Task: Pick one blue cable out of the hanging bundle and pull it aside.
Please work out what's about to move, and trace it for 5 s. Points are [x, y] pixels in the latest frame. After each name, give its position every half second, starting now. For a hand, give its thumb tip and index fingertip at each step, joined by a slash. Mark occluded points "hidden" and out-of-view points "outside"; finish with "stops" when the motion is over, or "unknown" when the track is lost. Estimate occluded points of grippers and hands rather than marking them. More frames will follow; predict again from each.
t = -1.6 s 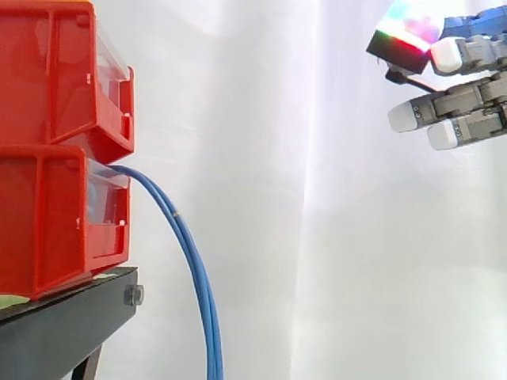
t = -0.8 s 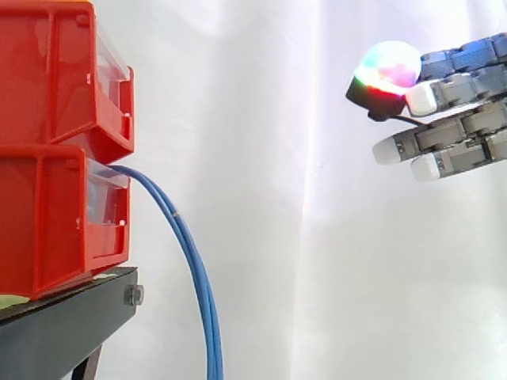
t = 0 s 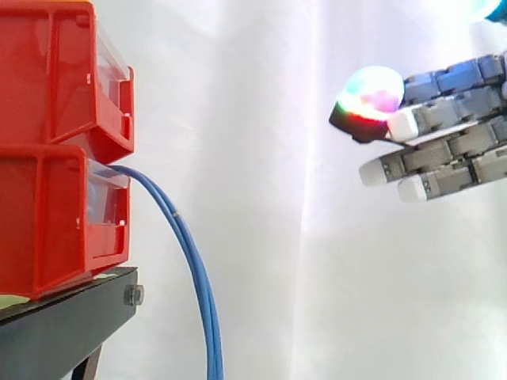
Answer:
short blue cable: [193, 255] [193, 255] [193, 255] [193, 255] [193, 255] [193, 255] [193, 255] [194, 254] [195, 254] [206, 244] [223, 228]
long blue cable with tie: [196, 253] [196, 253] [196, 253] [196, 253] [196, 253] [196, 253] [196, 253] [196, 253] [196, 253] [208, 245] [228, 231]
long blue cable: [189, 255] [189, 255] [189, 255] [189, 255] [189, 255] [189, 255] [189, 255] [189, 255] [189, 255] [202, 247] [223, 233]
five-fingered robot hand: [479, 0]/[366, 95] [432, 59]/[325, 150] [384, 117]/[284, 206] [355, 171]/[257, 246] [342, 183]/[245, 252] [312, 215]/[215, 283] [267, 238]/[167, 308] [264, 243]/[171, 314] [261, 248]/[176, 320] [265, 223]/[184, 299] [274, 178]/[195, 259]

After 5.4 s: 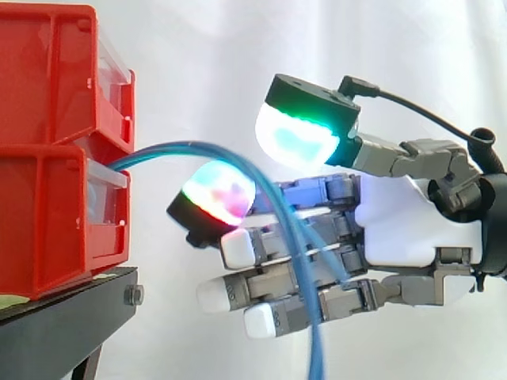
short blue cable: [242, 169] [245, 150] [251, 161] [244, 189] [225, 229] [224, 228] [228, 228] [241, 205] [254, 181] [263, 159] [261, 163]
long blue cable with tie: [274, 196] [276, 180] [280, 191] [264, 206] [232, 227] [230, 227] [235, 227] [254, 214] [272, 199] [285, 185] [282, 184]
long blue cable: [269, 198] [271, 182] [275, 194] [258, 208] [225, 229] [224, 230] [228, 230] [247, 216] [266, 202] [276, 188] [270, 190]
five-fingered robot hand: [283, 147]/[218, 188] [289, 143]/[224, 171] [285, 124]/[229, 184] [272, 143]/[218, 201] [253, 182]/[192, 224] [252, 205]/[186, 222] [262, 202]/[190, 228] [265, 183]/[211, 212] [273, 165]/[231, 194] [286, 148]/[244, 177] [281, 143]/[243, 182]

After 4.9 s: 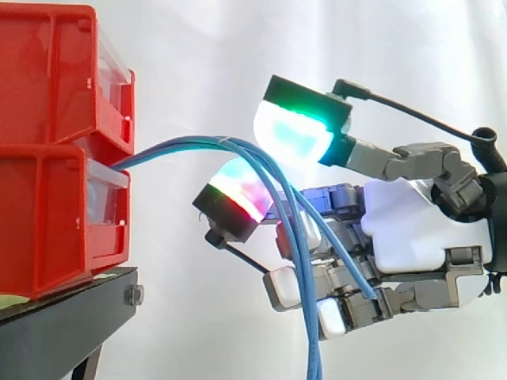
short blue cable: [261, 162] [259, 165] [257, 167] [256, 169] [258, 173] [253, 207] [249, 210] [251, 198] [252, 206] [259, 192] [252, 190]
long blue cable with tie: [283, 184] [279, 183] [275, 182] [270, 183] [271, 190] [250, 209] [236, 210] [235, 204] [234, 209] [245, 201] [249, 198]
long blue cable: [271, 190] [269, 188] [267, 186] [263, 186] [262, 193] [242, 212] [227, 213] [226, 208] [227, 212] [237, 202] [242, 199]
five-fingered robot hand: [280, 141]/[243, 184] [283, 148]/[242, 178] [286, 156]/[242, 173] [286, 154]/[241, 174] [281, 137]/[238, 184] [276, 160]/[232, 223] [267, 163]/[220, 219] [261, 171]/[214, 203] [266, 153]/[216, 211] [274, 173]/[219, 195] [269, 174]/[222, 190]

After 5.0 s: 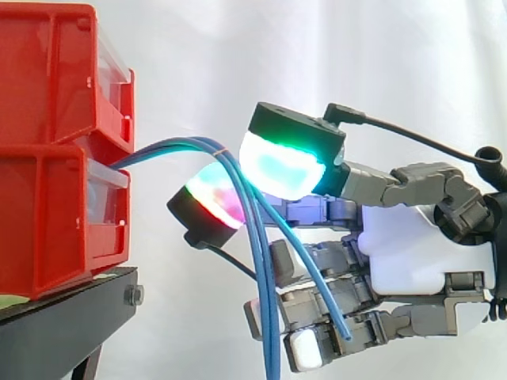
short blue cable: [252, 190] [253, 194] [258, 213] [264, 219] [271, 207] [275, 180] [279, 184] [279, 185] stops
long blue cable with tie: [249, 198] [249, 199] [250, 210] [256, 214] [269, 208] [288, 190] [291, 195] [293, 197] stops
long blue cable: [242, 199] [240, 202] [240, 214] [245, 219] [259, 213] [220, 228] [215, 231] stops
five-fingered robot hand: [269, 174]/[222, 190] [267, 180]/[220, 197] [271, 197]/[226, 219] [279, 204]/[236, 231] [290, 194]/[251, 226] [312, 176]/[271, 202] [318, 175]/[276, 207] [313, 179]/[275, 208] [310, 180]/[274, 207] [308, 179]/[275, 209] [303, 169]/[284, 209]

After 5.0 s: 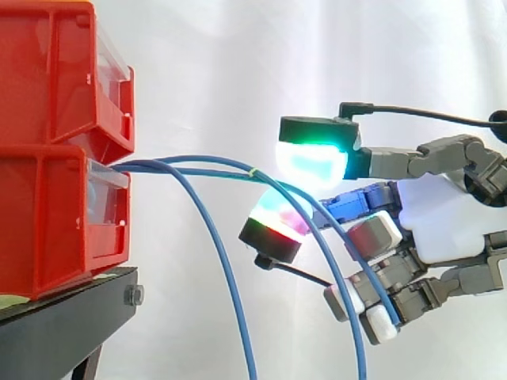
short blue cable: [283, 186] [284, 186] [281, 186] [292, 169] [296, 150] [295, 136] [299, 133] [303, 129] [306, 130] stops
long blue cable with tie: [292, 199] [292, 199] [291, 199] [273, 200] [254, 204] [239, 209] [234, 210] [228, 212] stops
long blue cable: [214, 232] [213, 232] [213, 232] [210, 231] [210, 231] [213, 231] [210, 232] [207, 234] [204, 235] stops
five-fingered robot hand: [303, 169]/[284, 209] [312, 161]/[284, 209] [317, 182]/[284, 209] [342, 164]/[311, 190] [357, 147]/[326, 172] [360, 136]/[326, 162] [365, 133]/[328, 160] [370, 130]/[329, 158] [373, 131]/[330, 158] stops

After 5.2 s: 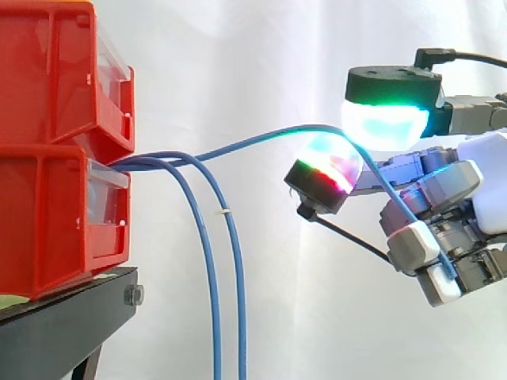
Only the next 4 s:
robot's hand: [425, 163] [408, 161] [408, 161] [400, 161] stops

